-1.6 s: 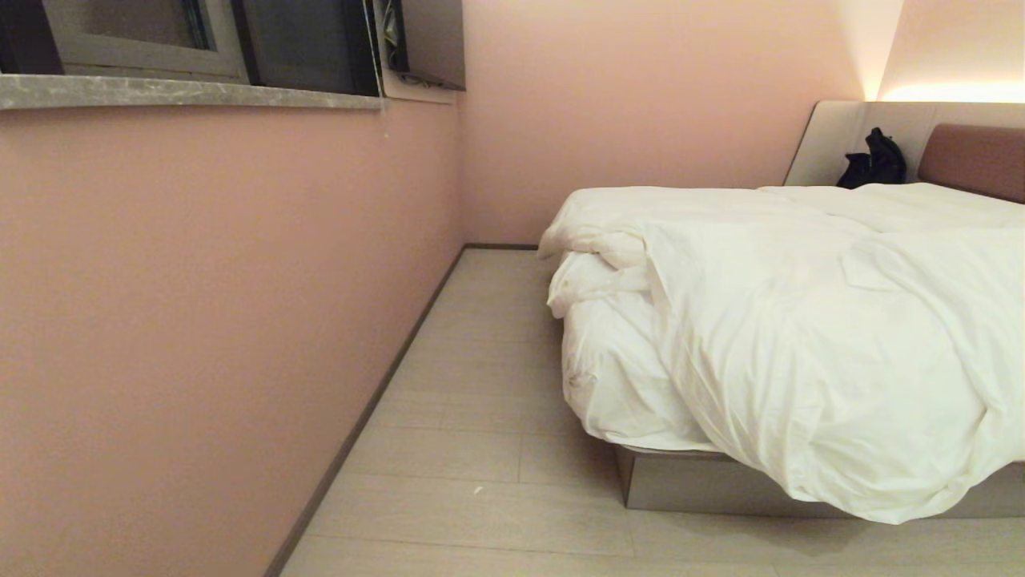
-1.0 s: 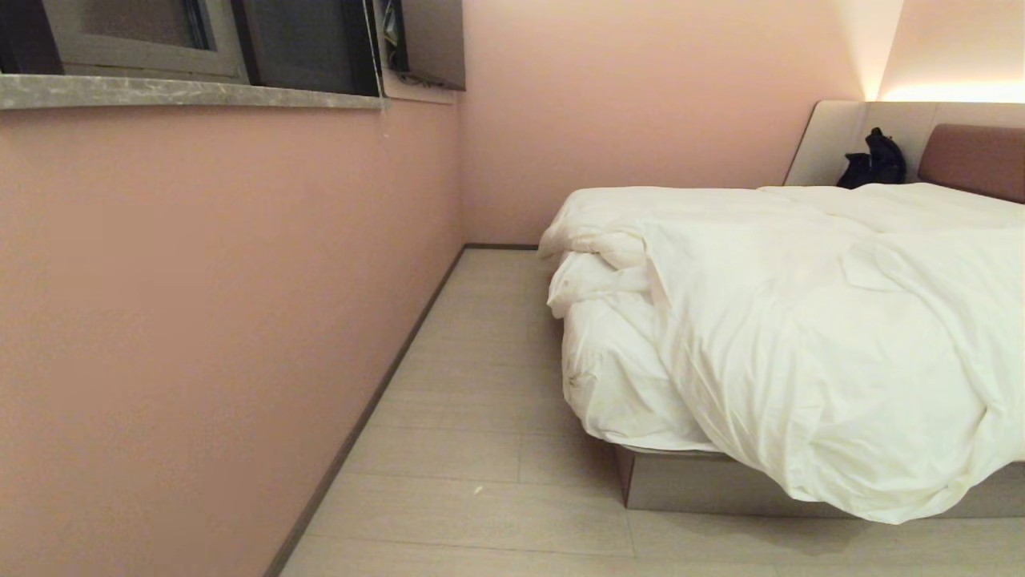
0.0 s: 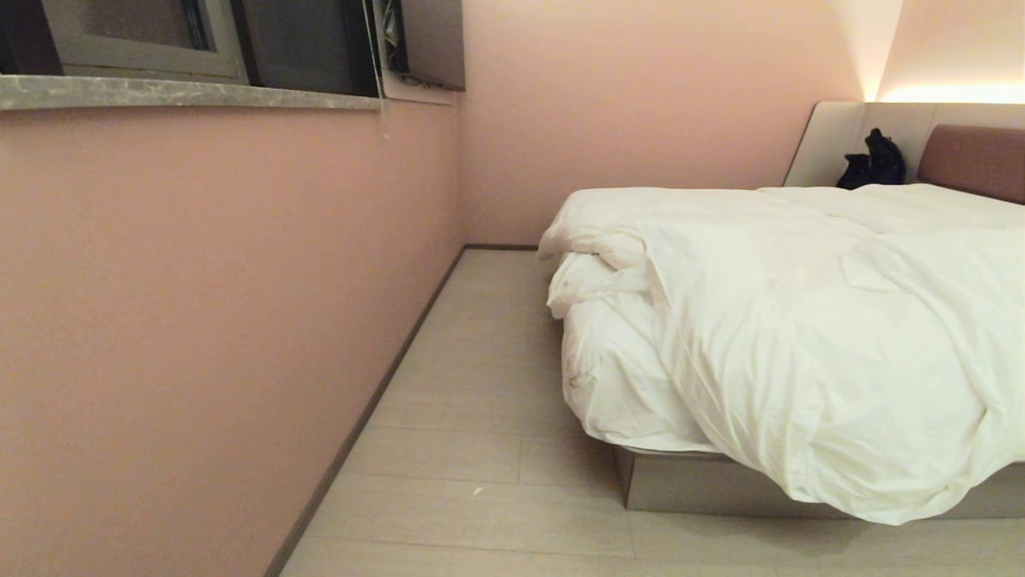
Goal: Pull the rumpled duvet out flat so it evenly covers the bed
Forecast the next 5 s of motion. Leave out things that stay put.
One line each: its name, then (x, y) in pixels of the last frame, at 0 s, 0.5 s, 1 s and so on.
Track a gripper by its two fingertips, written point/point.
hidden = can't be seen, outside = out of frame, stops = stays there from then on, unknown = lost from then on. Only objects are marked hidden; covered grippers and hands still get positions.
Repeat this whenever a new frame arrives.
white duvet: (806, 329) (807, 351) (809, 374) (806, 380) (803, 384) (799, 388) (775, 389) (752, 391) (729, 393) (705, 396) (683, 397)

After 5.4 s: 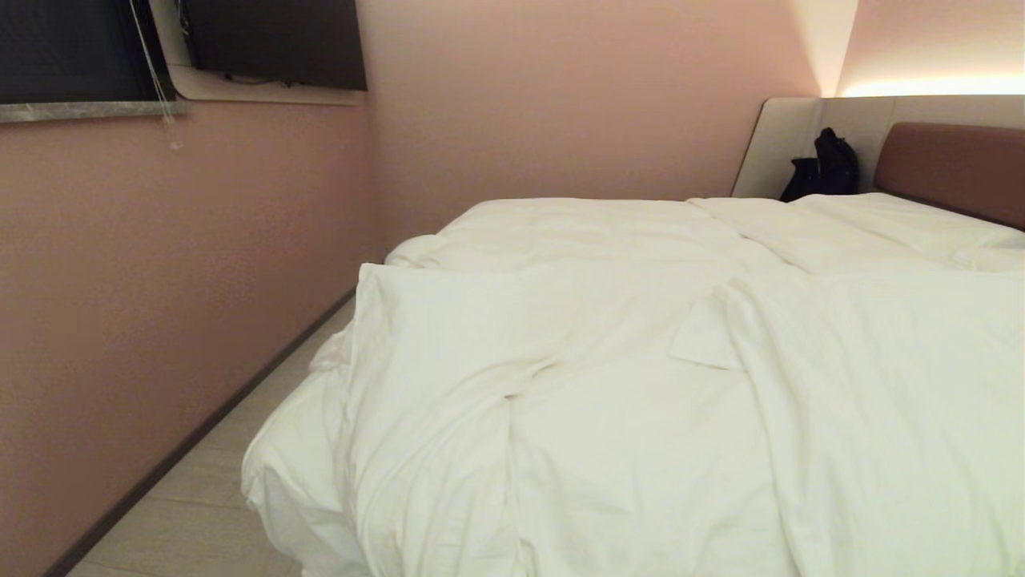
robot's left gripper: outside outside outside outside outside outside (197, 298)/(199, 297) (344, 241)/(346, 241) (388, 281)/(389, 280) (392, 293)/(394, 292) (376, 299)/(401, 289)

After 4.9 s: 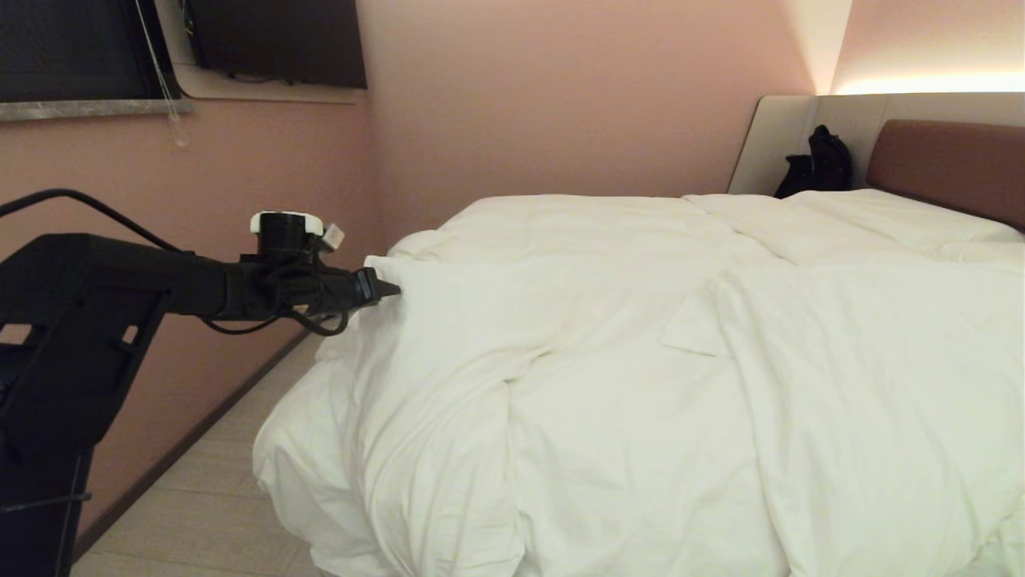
white duvet: (673, 396) (673, 396) (673, 396) (673, 396) (673, 396) (673, 396) (673, 396) (672, 396) (670, 396) (660, 394) (645, 393)
robot's left gripper: (379, 298)/(401, 288) (344, 303)/(380, 291) (345, 308)/(383, 295) (365, 314)/(401, 299) (390, 314)/(426, 302) (403, 316)/(440, 305) (415, 314)/(434, 309) (423, 313)/(425, 312) (410, 314)/(412, 313) (338, 317)/(340, 316) (262, 335)/(265, 334)

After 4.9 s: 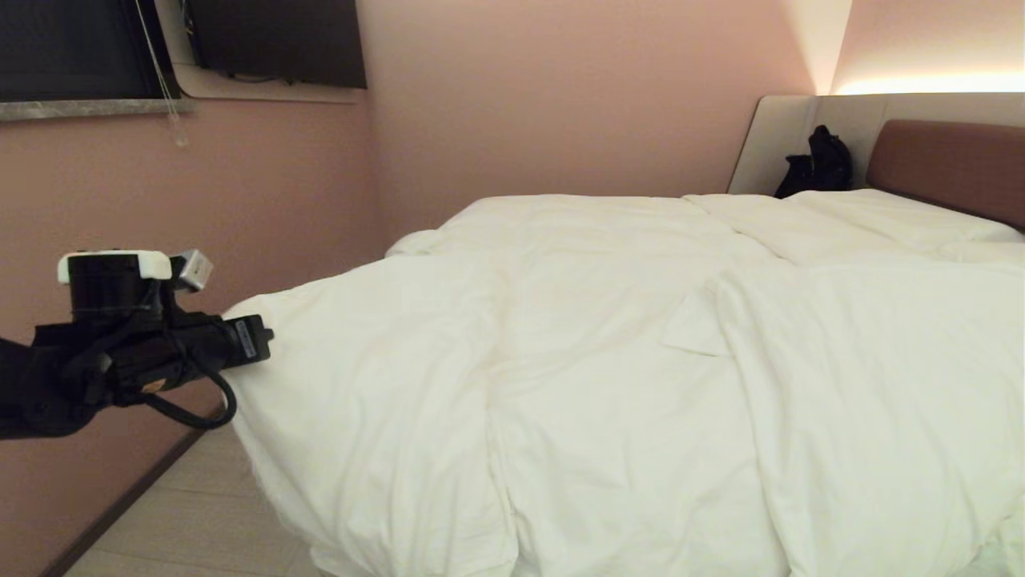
white duvet: (649, 393) (623, 397) (578, 409) (580, 412) (582, 415) (583, 417) (584, 417) (585, 417) (586, 417) (591, 417) (600, 417)
robot's left gripper: (271, 331)/(274, 331) (205, 355)/(209, 354) (78, 401)/(84, 400) (32, 476)/(39, 474) outside outside outside outside outside outside outside

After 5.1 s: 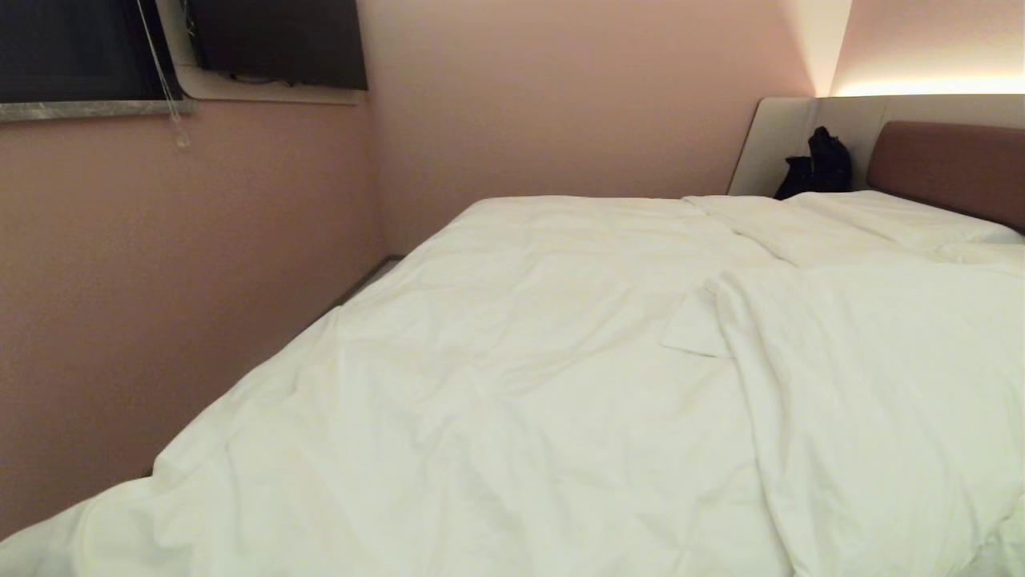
white duvet: (602, 417) (629, 409) stops
robot's left gripper: outside outside outside outside/(65, 310) (66, 244)/(135, 238) (104, 251)/(107, 251) outside outside outside outside outside

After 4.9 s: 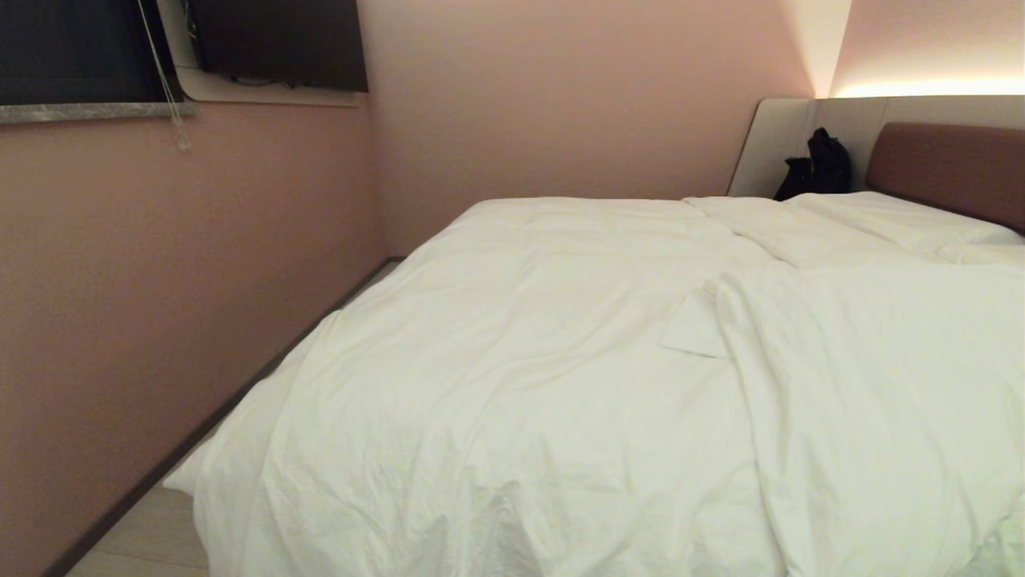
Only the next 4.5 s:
white duvet: (631, 409) (631, 409) (631, 409) (631, 409) (631, 405) (625, 402) (607, 400) (574, 398) (527, 396) (476, 396)

